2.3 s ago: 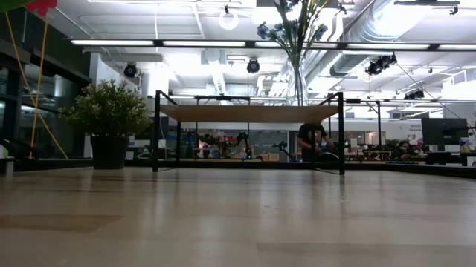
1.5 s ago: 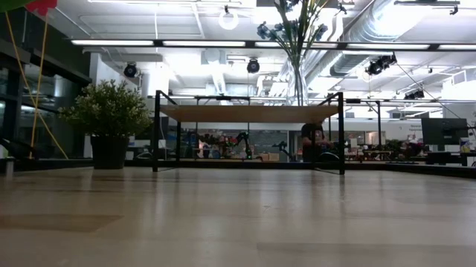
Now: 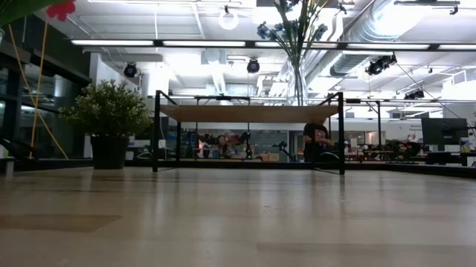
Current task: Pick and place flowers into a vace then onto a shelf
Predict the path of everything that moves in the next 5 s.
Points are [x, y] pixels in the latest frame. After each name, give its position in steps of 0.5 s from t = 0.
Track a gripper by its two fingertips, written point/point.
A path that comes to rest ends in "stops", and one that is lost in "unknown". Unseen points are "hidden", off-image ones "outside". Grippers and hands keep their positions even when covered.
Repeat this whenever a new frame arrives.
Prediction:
red flower bouquet: [21, 9] [21, 9] [25, 14] [32, 22] [32, 21] stops

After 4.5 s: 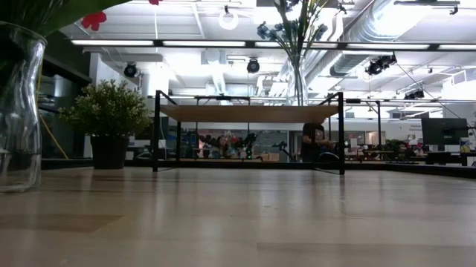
clear glass vase: [13, 108] [13, 108] [13, 108] [15, 105] [24, 75] [58, 31] [115, 9] [158, 4] [182, 5] [202, 11] [215, 25]
red flower bouquet: [35, 20] [35, 20] [35, 20] [37, 17] [28, 11] [44, 5] hidden hidden hidden [199, 2] [213, 8]
left gripper: outside [15, 78]/[54, 72] [15, 83]/[48, 80] [16, 81]/[49, 77] [20, 45]/[57, 40] outside outside outside outside outside outside

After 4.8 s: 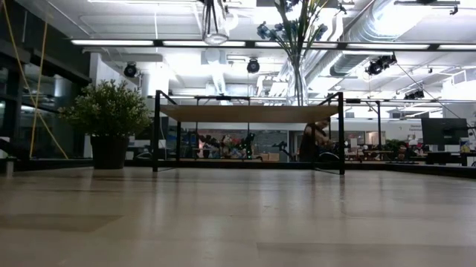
clear glass vase: [215, 16] [214, 38] [213, 59] [212, 80] stops
red flower bouquet: [213, 4] [213, 15] [214, 27] [214, 39] [213, 42] stops
left gripper: outside outside outside [205, 71]/[222, 72] [206, 75]/[222, 74] [203, 81]/[222, 81] [202, 78]/[223, 79] [202, 78]/[222, 79] [202, 79]/[222, 79] [202, 76]/[223, 76] [201, 68]/[223, 68]

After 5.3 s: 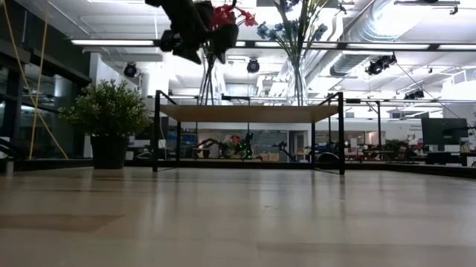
left gripper: [201, 64]/[224, 64] [200, 63]/[223, 63] [199, 62]/[222, 63] [201, 51]/[222, 53] [197, 13]/[219, 2] outside outside [124, 10]/[114, 2] [118, 32]/[109, 13] [113, 52]/[105, 25] [115, 62]/[105, 36]

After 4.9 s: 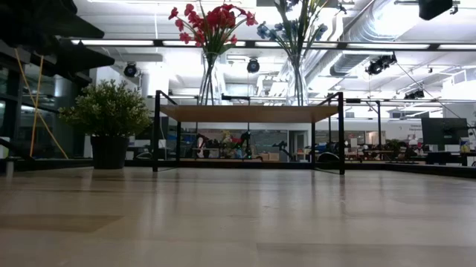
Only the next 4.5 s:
left gripper: [115, 61]/[105, 34] [115, 65]/[107, 42] [121, 71]/[111, 47] [122, 72]/[111, 50] [122, 73]/[111, 53] [123, 86]/[118, 69] [124, 84]/[119, 67] [124, 83]/[118, 66] stops
right gripper: outside outside outside outside [396, 17]/[434, 1] [383, 30]/[412, 12] [387, 29]/[419, 10] [389, 27]/[423, 6] [392, 24]/[428, 1] [392, 25]/[428, 1]

